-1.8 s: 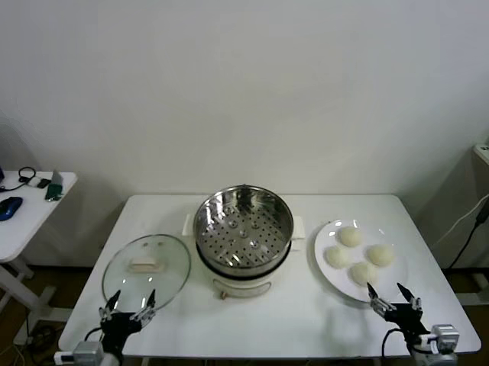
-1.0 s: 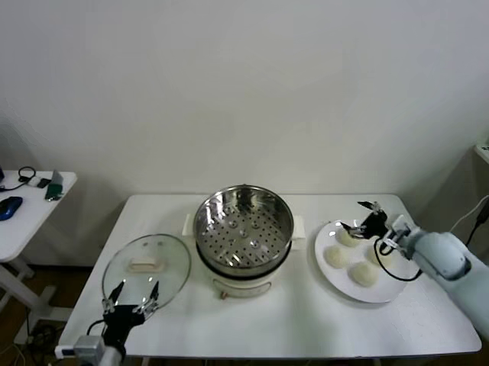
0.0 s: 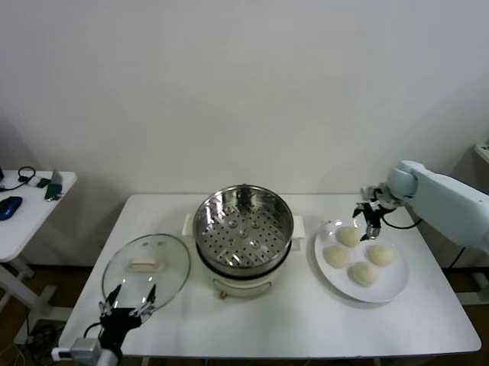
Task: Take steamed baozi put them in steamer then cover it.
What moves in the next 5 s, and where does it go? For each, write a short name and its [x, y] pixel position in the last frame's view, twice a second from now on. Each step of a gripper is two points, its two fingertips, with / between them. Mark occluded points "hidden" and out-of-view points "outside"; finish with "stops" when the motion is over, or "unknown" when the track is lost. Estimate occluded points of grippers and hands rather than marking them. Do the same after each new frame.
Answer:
white baozi: [349, 236] [349, 236] [348, 236] [347, 236] [331, 212] [316, 188] [280, 179] [248, 201] [246, 211] stops
robot's left gripper: [120, 287]/[153, 286] [118, 290]/[152, 289] [118, 290]/[151, 290] [117, 292]/[150, 291] [116, 292]/[149, 291] [115, 291]/[149, 289] [115, 288]/[149, 287] [113, 289]/[148, 288] [111, 291]/[146, 289] [112, 289]/[148, 288] [114, 286]/[149, 285]
robot's right gripper: [353, 219]/[361, 242] [349, 223]/[356, 246] [350, 225]/[356, 245] [348, 227]/[354, 246] [350, 221]/[356, 239] [327, 180]/[340, 197] [263, 180]/[285, 190] [239, 201]/[260, 208] [239, 207]/[260, 214] [245, 192]/[270, 205] [325, 187]/[342, 212]

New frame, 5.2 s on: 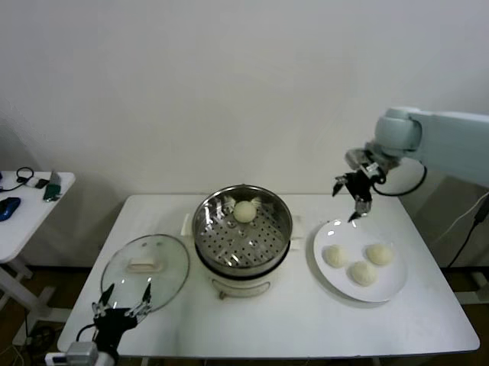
white baozi: [337, 256] [337, 256] [337, 256] [335, 253] [336, 235] [313, 198] [244, 198] [228, 219] [218, 231] stops
robot's right gripper: [340, 207]/[354, 234] [345, 237]/[353, 263] [339, 244]/[344, 269] [337, 243]/[341, 264] [340, 226]/[345, 246] [304, 178]/[309, 200] [240, 193]/[247, 215] [220, 216]/[227, 237] [223, 213]/[233, 239] [308, 200]/[320, 227] [361, 239]/[372, 267]

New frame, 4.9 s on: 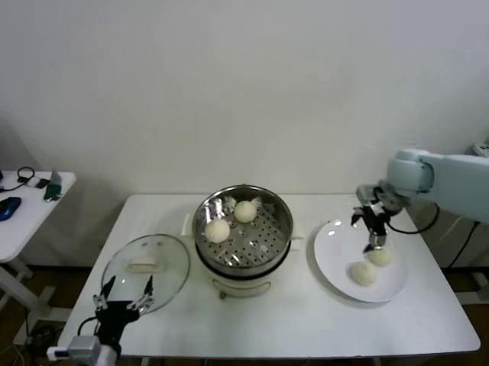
white baozi: [364, 273] [364, 273] [363, 273] [361, 265] [327, 205] [268, 205] [248, 242] [245, 253] stops
robot's left gripper: [114, 278]/[150, 278] [112, 283]/[148, 281] [111, 283]/[147, 281] [111, 282]/[148, 281] [111, 283]/[148, 282] [106, 282]/[143, 281] [100, 287]/[138, 285] [98, 288]/[137, 286] [98, 286]/[136, 284] [103, 281]/[140, 279] [102, 284]/[139, 282]
robot's right gripper: [357, 232]/[369, 260] [366, 255]/[376, 282] [364, 261]/[372, 287] [361, 258]/[368, 278] [321, 189]/[334, 209] [250, 199]/[273, 209] [237, 245]/[262, 249] [231, 253]/[261, 258] [259, 219]/[287, 232] [348, 198]/[367, 222] [379, 227]/[393, 252]

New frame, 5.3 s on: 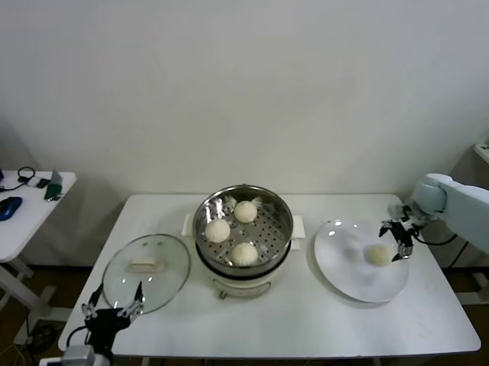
white baozi: [380, 255] [380, 254] [380, 254] [359, 219] [316, 205] [272, 213] [267, 225] [264, 233] stops
robot's left gripper: [102, 286]/[139, 284] [102, 286]/[139, 284] [103, 286]/[140, 283] [107, 282]/[144, 280] [111, 275]/[146, 273] [107, 274]/[143, 272] [102, 274]/[138, 271] [96, 273]/[133, 269] [99, 266]/[136, 263] [99, 256]/[136, 254] [99, 255]/[136, 257]
robot's right gripper: [382, 238]/[394, 263] [378, 244]/[389, 268] [379, 246]/[388, 264] [366, 218]/[374, 237] [299, 180]/[306, 202] [271, 208]/[279, 230] [267, 222]/[274, 242] [267, 210]/[276, 236] [272, 159]/[269, 186] [328, 142]/[309, 162] [392, 173]/[366, 184]

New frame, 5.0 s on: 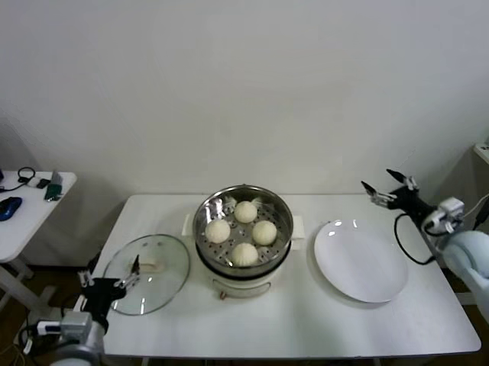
glass lid with white handle: [146, 274] [146, 274] [146, 274] [146, 274] [146, 274] [145, 272] [139, 262] [133, 252] [131, 222] [169, 208] [212, 212]
robot's left gripper: [99, 255]/[136, 257] [88, 259]/[126, 264] [100, 262]/[126, 274] [124, 260]/[138, 274] [130, 254]/[139, 268] [135, 249]/[141, 261] [140, 254]/[142, 258] [132, 242]/[133, 244] [106, 199]/[107, 201] [152, 184]/[153, 186] [213, 186]/[214, 188]
robot's right gripper: [392, 173]/[366, 184] [402, 242]/[374, 247] [390, 275]/[360, 278] [387, 284]/[356, 286] [388, 291]/[357, 292] [388, 298]/[357, 299] [386, 299]/[355, 299] [387, 298]/[356, 298] [387, 293]/[355, 294] [386, 289]/[355, 289] [385, 288]/[354, 288]

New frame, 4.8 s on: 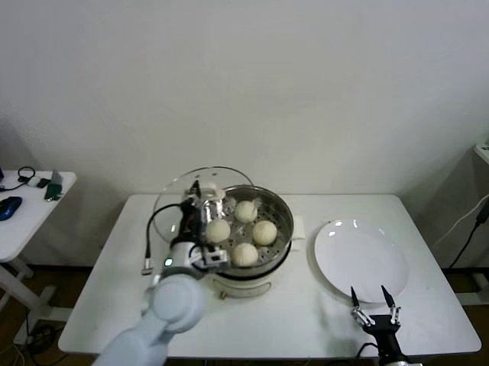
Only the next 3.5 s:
glass lid with white handle: [204, 208] [224, 218] [244, 227] stops
robot's left gripper: [189, 183]/[190, 185] [236, 194]/[237, 195] [240, 201]/[241, 202] [235, 202]/[235, 204] [235, 203]/[236, 207] [233, 195]/[240, 213] [193, 205]/[212, 226] [126, 252]/[159, 260]
robot's right gripper: [384, 287]/[353, 288] [390, 287]/[359, 287] [393, 288]/[361, 287] [392, 288]/[360, 288] [392, 288]/[360, 288] [391, 288]/[360, 288] [394, 287]/[362, 286] [393, 280]/[361, 280]

